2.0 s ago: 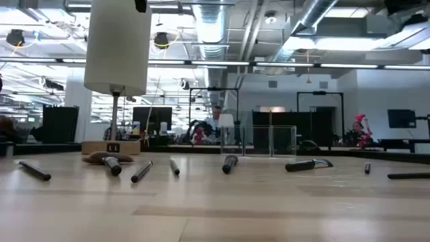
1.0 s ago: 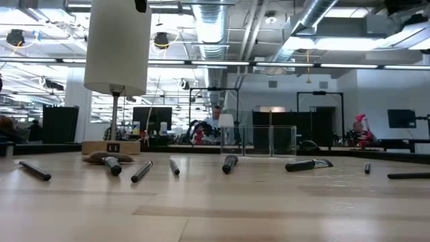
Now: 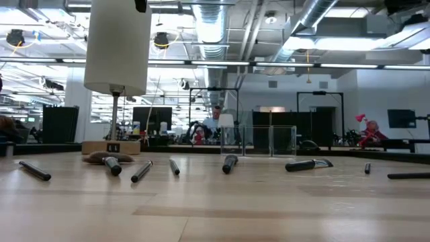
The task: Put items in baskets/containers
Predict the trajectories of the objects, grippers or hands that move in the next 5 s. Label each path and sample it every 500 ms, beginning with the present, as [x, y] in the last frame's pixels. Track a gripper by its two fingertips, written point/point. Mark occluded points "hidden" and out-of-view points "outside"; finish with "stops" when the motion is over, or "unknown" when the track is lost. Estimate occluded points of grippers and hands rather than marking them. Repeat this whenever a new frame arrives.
robot's left gripper: outside outside outside outside outside outside outside outside outside outside [167, 11]/[166, 6]
robot's right gripper: [386, 1]/[386, 1] [386, 2]/[386, 2] [386, 1]/[386, 1] [386, 1]/[386, 1] [386, 1]/[386, 1] [386, 1]/[386, 1] outside outside [335, 19]/[335, 19] [328, 41]/[328, 41] [310, 89]/[307, 92]

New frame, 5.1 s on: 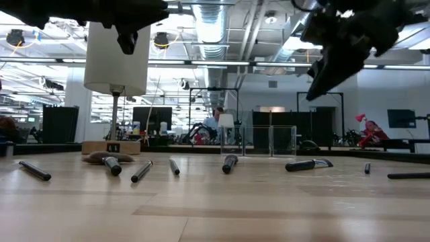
flat makeup brush with silver ferrule: [309, 165] [309, 165] [309, 165] [308, 159] [305, 147] [296, 126] [282, 102] [266, 77] [249, 55] [233, 42] [227, 42]
robot's left gripper: [169, 14]/[168, 8] [173, 14]/[172, 8] [174, 13]/[175, 8] [175, 12]/[174, 6] [175, 12]/[174, 7] [176, 12]/[174, 4] [197, 42]/[196, 26] [226, 60]/[228, 42] [226, 66]/[228, 37] [227, 66]/[230, 38] [228, 57]/[228, 45]
robot's right gripper: [311, 98]/[308, 100] [313, 135]/[303, 135] [332, 168]/[317, 164] [332, 168]/[327, 167] [329, 144]/[328, 144] [316, 122]/[315, 122] [288, 75]/[287, 75] [280, 64]/[279, 64] [270, 59]/[269, 59] [250, 41]/[249, 40] [249, 41]/[249, 40]

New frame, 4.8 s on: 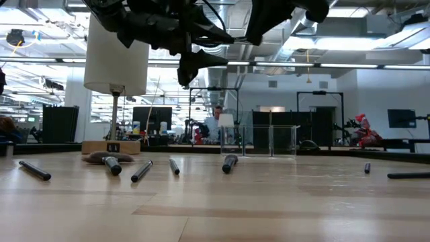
flat makeup brush with silver ferrule: [228, 40] [227, 45] [231, 37] [229, 24] [226, 15] [224, 14] [223, 17] [222, 19] [223, 20] stops
robot's left gripper: [227, 61]/[229, 40] [228, 51]/[228, 48] [231, 49]/[231, 46] [236, 26]/[237, 23] [231, 17]/[231, 13] [231, 19]/[231, 16] [229, 24]/[230, 22] [228, 25]/[229, 23] [228, 26]/[230, 23] [228, 29]/[229, 27] [228, 29]/[229, 27]
robot's right gripper: [249, 40]/[249, 40] [249, 40]/[247, 39] [256, 21]/[254, 20] outside/[271, 3] outside/[247, 0] outside/[235, 5] outside/[238, 10] outside/[236, 13] [223, 9]/[228, 23] stops

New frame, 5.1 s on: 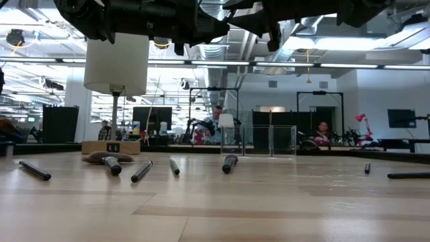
flat makeup brush with silver ferrule: [224, 23] [224, 24] [225, 31] [232, 46] [246, 76] [256, 100] [263, 118] [266, 127] stops
robot's left gripper: [227, 29]/[229, 28] [226, 34]/[227, 32] [225, 36]/[227, 34] [225, 35]/[228, 31] [211, 23]/[213, 17] [195, 24]/[196, 18] [195, 25]/[196, 19] [195, 25]/[196, 19] [195, 25]/[196, 19] [195, 26]/[196, 19] [192, 15]/[193, 8]
robot's right gripper: [224, 10]/[229, 22] [228, 12]/[231, 20] [230, 17]/[231, 19] [230, 28]/[230, 28] [242, 66]/[242, 66] [250, 88]/[251, 88] [258, 104]/[259, 105] [255, 95]/[258, 96] [259, 50]/[264, 56] [249, 69]/[254, 75] [229, 97]/[241, 105]

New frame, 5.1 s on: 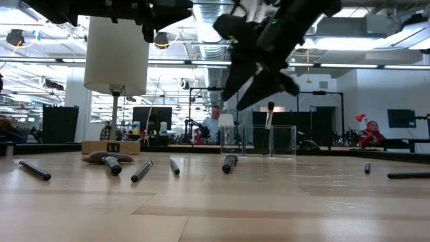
round makeup brush with thick handle: [230, 163] [230, 163] [230, 163] [230, 163] [230, 163] [230, 163] [230, 163] [230, 163] [244, 164] [254, 137] [263, 101]
robot's left gripper: [191, 13]/[192, 6] [193, 3]/outside outside outside outside outside outside outside outside outside outside
robot's right gripper: [223, 103]/[236, 111] [218, 137]/[233, 143] [224, 153]/[240, 158] [226, 153]/[242, 159] [231, 142]/[248, 147] [233, 134]/[250, 139] [227, 143]/[243, 147] [217, 165]/[232, 167] [228, 167]/[235, 167] [235, 155]/[239, 155] [249, 88]/[252, 88]

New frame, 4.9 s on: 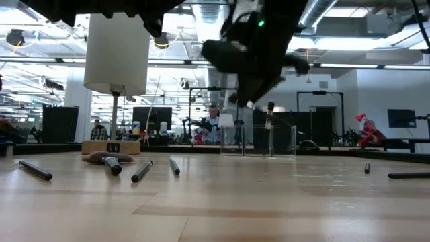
round makeup brush with thick handle: [260, 110] [275, 66] [248, 77] [244, 104] [250, 120] [253, 126] [253, 134] stops
thin makeup brush with silver ferrule: [368, 168] [368, 168] [368, 168] [368, 168] [368, 168] [368, 168] [368, 168] [368, 168] [372, 168] [389, 169] [388, 169]
slim black makeup brush: [410, 176] [410, 176] [410, 176] [410, 176] [410, 176] [410, 176] [410, 176] [410, 176] [413, 177] [424, 179] hidden
robot's left gripper: outside [194, 8]/outside [194, 15]/[192, 7] [189, 34]/[188, 27] [189, 35]/[188, 29] [189, 36]/[188, 29] [190, 32]/[189, 25] [191, 19]/[189, 11] [183, 0]/outside stops
robot's right gripper: [244, 105]/[247, 105] [267, 58]/[270, 58] [242, 67]/[245, 67] [236, 93]/[238, 92] [240, 108]/[243, 108] [242, 113]/[246, 112] [243, 85]/[249, 86] [266, 77]/[273, 81] [348, 131]/[360, 131] [371, 170]/[384, 167] [380, 171]/[380, 171]

